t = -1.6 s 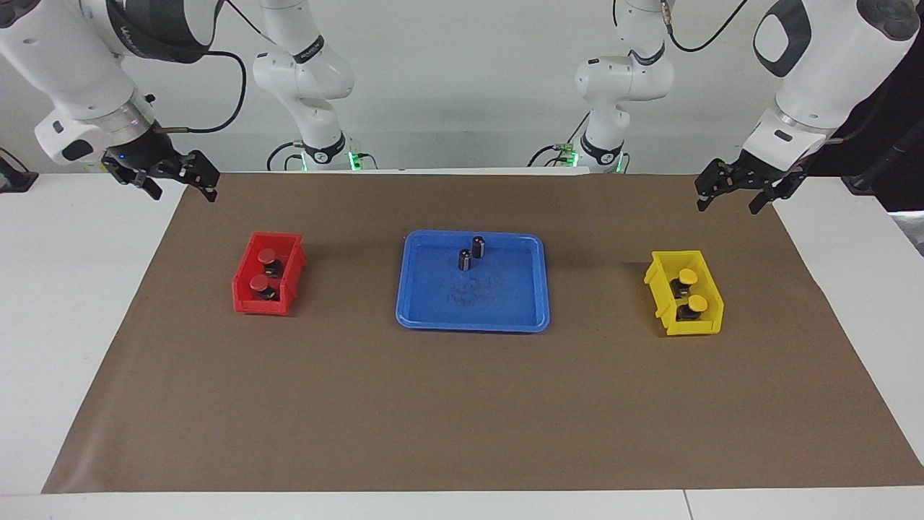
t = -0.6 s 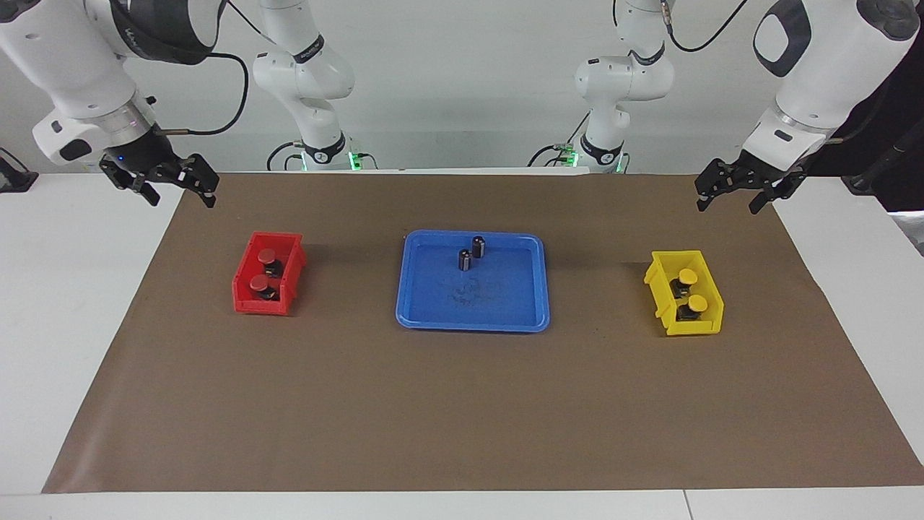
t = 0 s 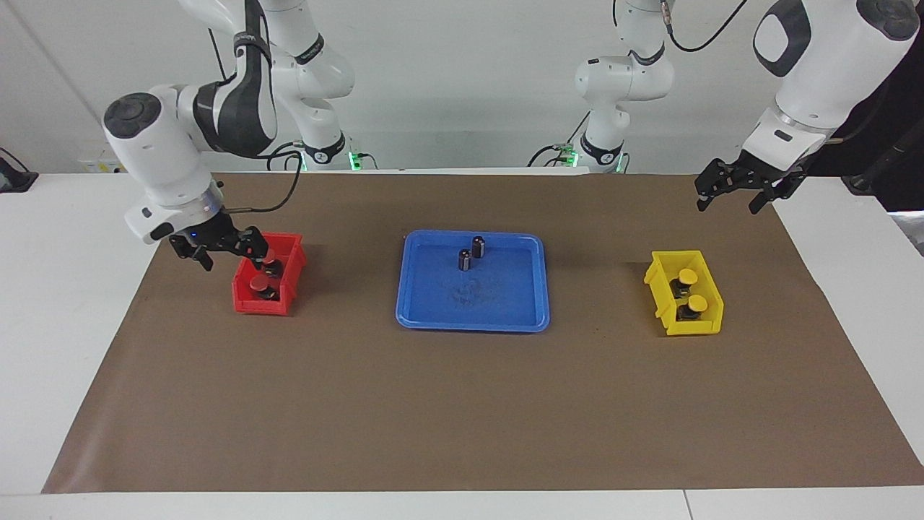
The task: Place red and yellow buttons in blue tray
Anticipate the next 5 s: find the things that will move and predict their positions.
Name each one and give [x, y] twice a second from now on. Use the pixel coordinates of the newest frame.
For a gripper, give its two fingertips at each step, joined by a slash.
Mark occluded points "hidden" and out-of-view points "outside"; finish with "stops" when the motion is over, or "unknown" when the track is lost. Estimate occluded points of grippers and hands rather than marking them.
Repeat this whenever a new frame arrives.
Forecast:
red push button: [263, 287] [263, 287] [263, 287] [263, 287] [263, 287] [286, 287] [347, 285] [405, 286] [458, 290] stops
robot's left gripper: [705, 208]/[754, 209] [705, 208]/[754, 209] [705, 208]/[754, 209] [694, 207]/[743, 209] [696, 230]/[745, 231] [682, 287]/[717, 288] [692, 307]/[719, 306] [690, 308]/[716, 307] [686, 308]/[712, 307] [690, 310]/[708, 309] [703, 291]/[723, 289]
robot's right gripper: [213, 268]/[259, 268] [238, 279]/[271, 279] [242, 281]/[271, 281] [243, 283]/[271, 283] [250, 284]/[268, 285] [234, 275]/[254, 275] [300, 277]/[321, 278] [405, 280]/[424, 282] [452, 284]/[470, 287] [453, 286]/[473, 289] [413, 294]/[446, 300]

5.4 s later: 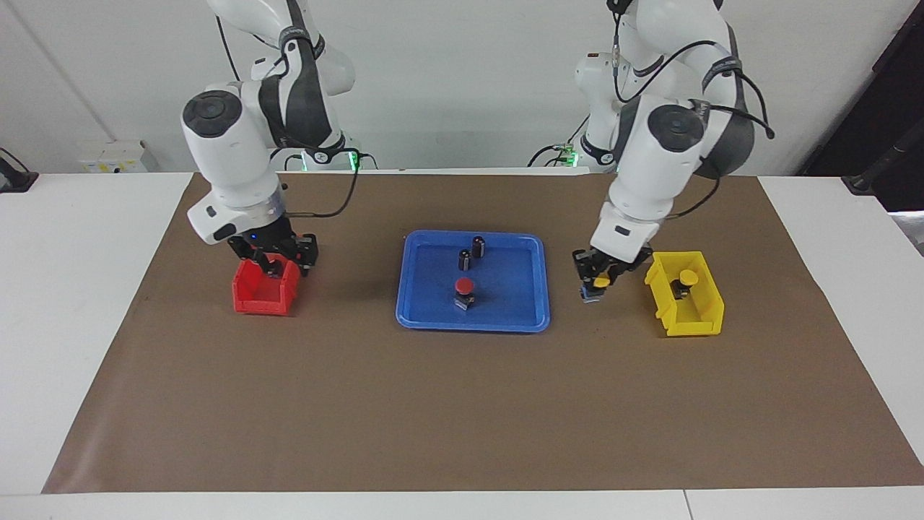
red push button: [270, 263] [270, 263] [270, 263] [270, 263] [270, 263] [270, 263] [328, 268] [411, 284] [427, 295] stops
yellow push button: [595, 287] [520, 277] [517, 283] [494, 293] stops
robot's left gripper: [587, 286]/[606, 283] [513, 278]/[531, 274] [509, 284]/[526, 280] [486, 294]/[503, 290] [488, 298]/[509, 294] [505, 286]/[543, 276] [643, 286]/[687, 282] [700, 286]/[733, 284] [689, 282]/[718, 280] [678, 278]/[707, 277] [681, 283]/[697, 281]
robot's right gripper: [267, 269]/[302, 273] [236, 259]/[265, 261] [248, 257]/[274, 258] [254, 260]/[279, 261] [259, 260]/[281, 261] [260, 259]/[277, 259] [317, 262]/[337, 263] [420, 285]/[438, 288] [424, 294]/[441, 296] [406, 293]/[441, 298] [337, 278]/[381, 288]

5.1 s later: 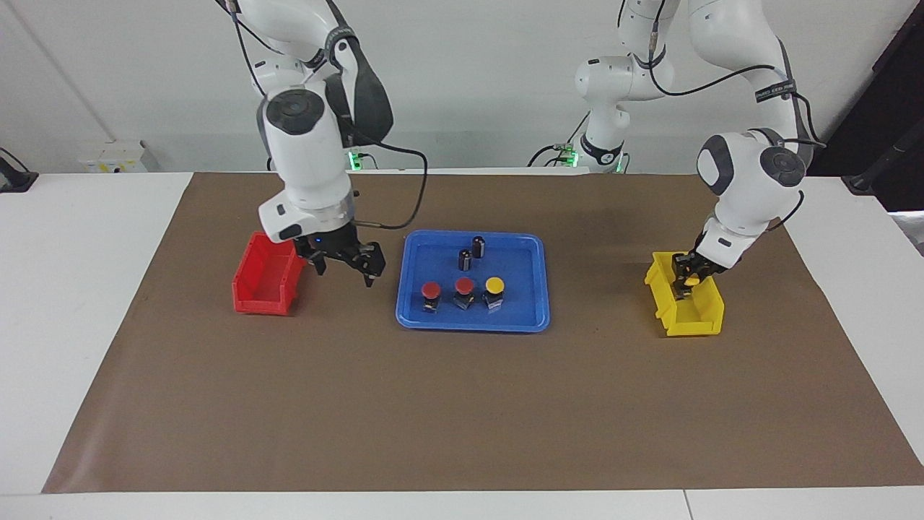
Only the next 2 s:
yellow push button: [686, 285] [631, 257] [560, 282] [523, 296] [518, 298]
robot's left gripper: [682, 282]/[698, 280] [632, 253]/[651, 250] [523, 286]/[540, 284] [515, 295]/[534, 292] [544, 241]/[590, 239]
robot's right gripper: [325, 273]/[369, 284] [233, 230]/[282, 239] [148, 179]/[199, 186] [141, 184]/[191, 190] [149, 185]/[200, 190]

